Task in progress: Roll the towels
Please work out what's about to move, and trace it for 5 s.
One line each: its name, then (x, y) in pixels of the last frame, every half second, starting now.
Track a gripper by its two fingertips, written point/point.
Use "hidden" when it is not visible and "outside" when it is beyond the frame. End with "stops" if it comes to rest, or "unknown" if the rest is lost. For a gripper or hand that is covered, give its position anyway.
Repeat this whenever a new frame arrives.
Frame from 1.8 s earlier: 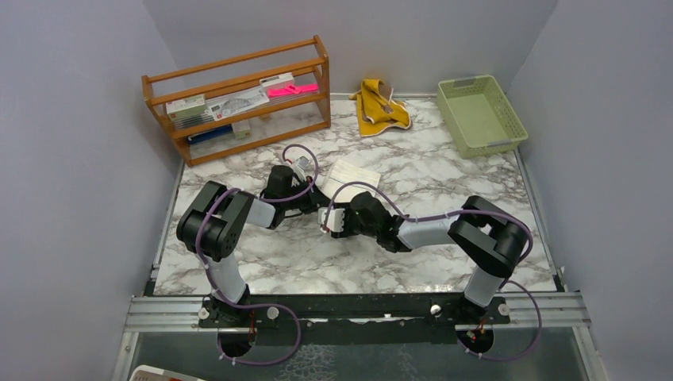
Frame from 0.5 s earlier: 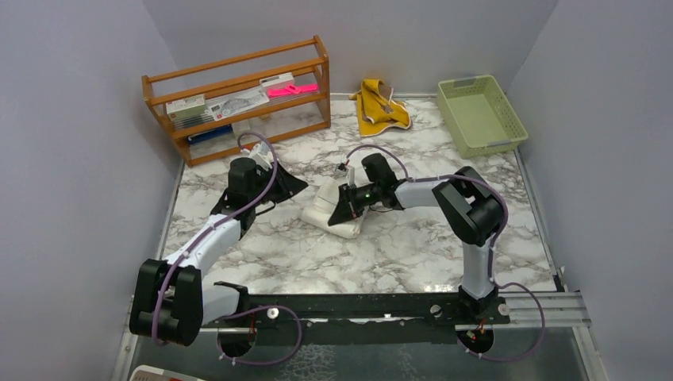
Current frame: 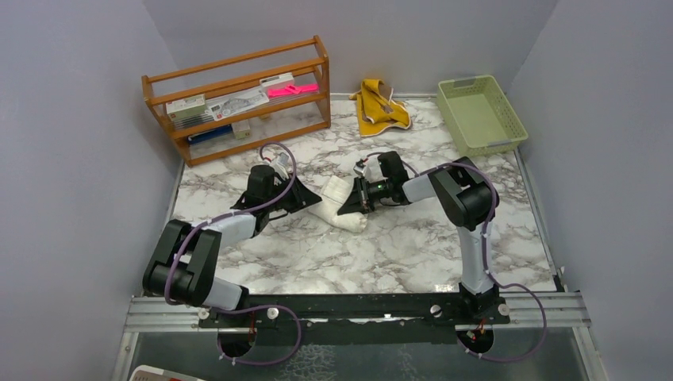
robot's left gripper: (318, 199)/(321, 198) (325, 199)/(327, 198) (326, 198)/(328, 197) (326, 198)/(328, 197) (326, 197)/(328, 196) (324, 197)/(326, 196) (309, 180)/(320, 177) (311, 185)/(322, 182) (318, 197)/(329, 193) (321, 193)/(330, 190) (326, 191)/(335, 189)
robot's right gripper: (339, 214)/(339, 215) (338, 214)/(339, 215) (335, 200)/(347, 200) (329, 234)/(333, 210) (331, 224)/(334, 204) (333, 207)/(334, 205) (330, 214)/(331, 212) (328, 210)/(329, 210) (332, 207)/(332, 207) (336, 197)/(342, 194) (338, 227)/(343, 200)

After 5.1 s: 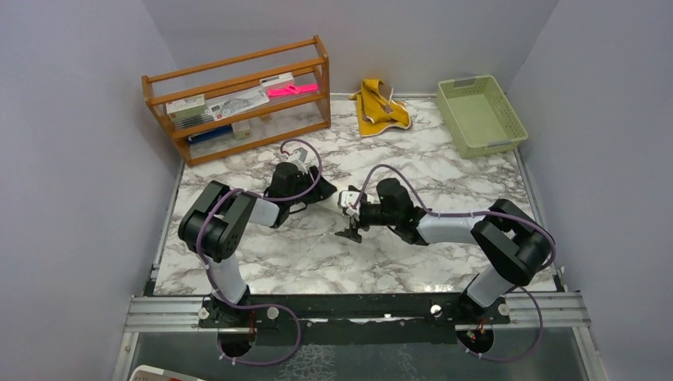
white towel: (344, 203) (346, 201) (344, 197) (342, 192) (339, 194) (339, 195) (340, 197) (342, 198) (340, 193) (337, 174) (344, 166)
robot's left gripper: (326, 191)/(335, 189) (326, 190)/(335, 188) (312, 184)/(324, 181) (308, 193)/(321, 189) (326, 197)/(336, 192) (321, 198)/(335, 187) (323, 190)/(332, 177) (330, 188)/(336, 181) (332, 181)/(339, 178) (340, 145)/(347, 148) (352, 150)/(355, 158)
robot's right gripper: (335, 231)/(338, 202) (335, 212)/(337, 195) (336, 195)/(337, 193) (338, 181)/(339, 180) (334, 186)/(335, 185) (333, 187)/(334, 187) (333, 190)/(334, 189) (332, 192)/(333, 191) (346, 193)/(354, 181) (364, 176)/(367, 159) (364, 179)/(365, 162)

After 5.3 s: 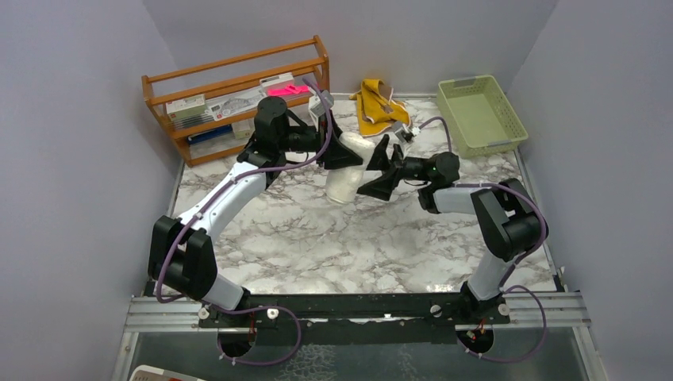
white towel: (348, 168) (349, 169) (347, 162) (344, 158) (370, 131) (434, 91) (462, 83) (470, 96) (472, 101) stops
robot's left gripper: (361, 150)/(362, 159) (363, 154)/(364, 162) (356, 137)/(361, 148) (349, 125)/(362, 144) (282, 105)/(310, 109) (255, 122)/(287, 119) (262, 139)/(292, 137) (270, 142)/(299, 141) (308, 142)/(338, 147) (352, 128)/(378, 133) (366, 129)/(390, 137)
robot's right gripper: (357, 188)/(353, 166) (356, 191)/(348, 166) (350, 176)/(343, 158) (341, 161)/(340, 159) (356, 144)/(356, 142) (435, 80)/(437, 83) (461, 83)/(463, 87) (469, 96)/(471, 99) (464, 87)/(476, 108) (474, 81)/(485, 106) (475, 89)/(486, 115)

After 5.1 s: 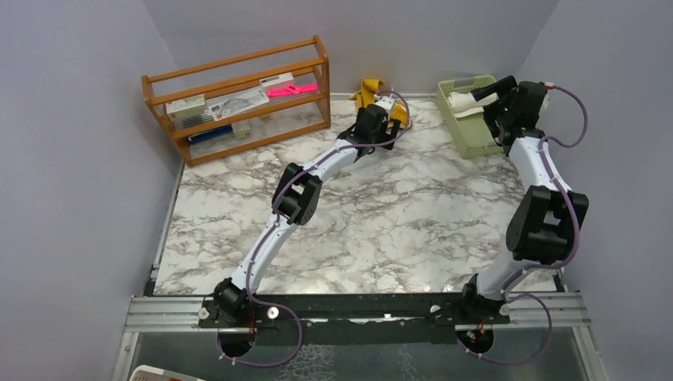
yellow and brown bear towel: (380, 108) (379, 108) (356, 149) (324, 197) (315, 207) (321, 210) (330, 214) (339, 218) stops
robot's left gripper: (366, 130)/(389, 138) (375, 131)/(376, 131) (347, 153)/(347, 154) (296, 222)/(297, 222) (289, 227)/(290, 227) (264, 196)/(265, 196) (236, 136)/(236, 136) (249, 191)/(249, 191) (268, 199)/(269, 198) (249, 144)/(275, 138) (259, 200)/(281, 192)
robot's right gripper: (475, 92)/(486, 117) (483, 91)/(497, 116) (452, 115)/(472, 130) (346, 187)/(365, 186) (328, 180)/(345, 173) (361, 170)/(362, 170) (424, 113)/(426, 113) (438, 170)/(439, 170) (405, 189)/(406, 190) (379, 150)/(394, 155) (372, 192)/(383, 194)

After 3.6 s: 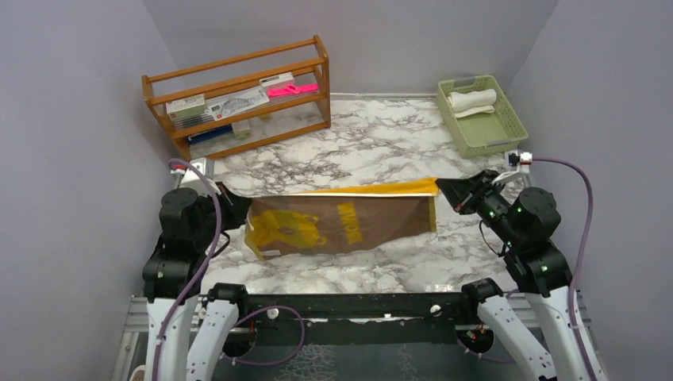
robot's left gripper: (249, 199)/(250, 198) (264, 183)/(271, 180) (256, 170)/(279, 164) (258, 196)/(280, 188) (256, 174)/(271, 169) (257, 191)/(267, 189) (257, 189)/(264, 188) (256, 189)/(269, 188) (262, 187)/(262, 187) stops
robot's right gripper: (439, 178)/(440, 178) (390, 168)/(402, 177) (369, 169)/(381, 170) (377, 187)/(388, 190) (386, 174)/(398, 179) (390, 163)/(404, 168) (397, 159)/(413, 163) (403, 162)/(422, 165) (410, 166)/(430, 169) (409, 169)/(427, 169) (402, 169)/(416, 167)

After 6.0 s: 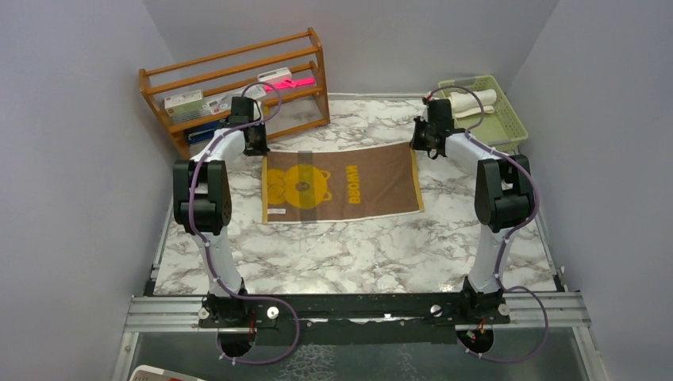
yellow and brown bear towel: (342, 184) (341, 174) (343, 175) (345, 177) (346, 187) (348, 191) (351, 192) (352, 193) (351, 195) (341, 196) (337, 195)
robot's left gripper: (264, 154)/(264, 154) (263, 141)/(264, 141) (265, 161)/(266, 161) (262, 146)/(262, 146) (263, 173)/(263, 173) (263, 185)/(264, 185) (243, 199)/(269, 186) (267, 188)/(285, 183) (289, 190)/(296, 188) (270, 194)/(272, 194) (238, 195)/(265, 190)
robot's right gripper: (412, 144)/(414, 145) (415, 136)/(416, 137) (421, 144)/(422, 144) (427, 146)/(428, 147) (432, 163)/(433, 163) (433, 180)/(434, 180) (440, 173)/(466, 188) (422, 157)/(446, 169) (394, 166)/(415, 176) (394, 164)/(417, 170) (372, 182)/(389, 183)

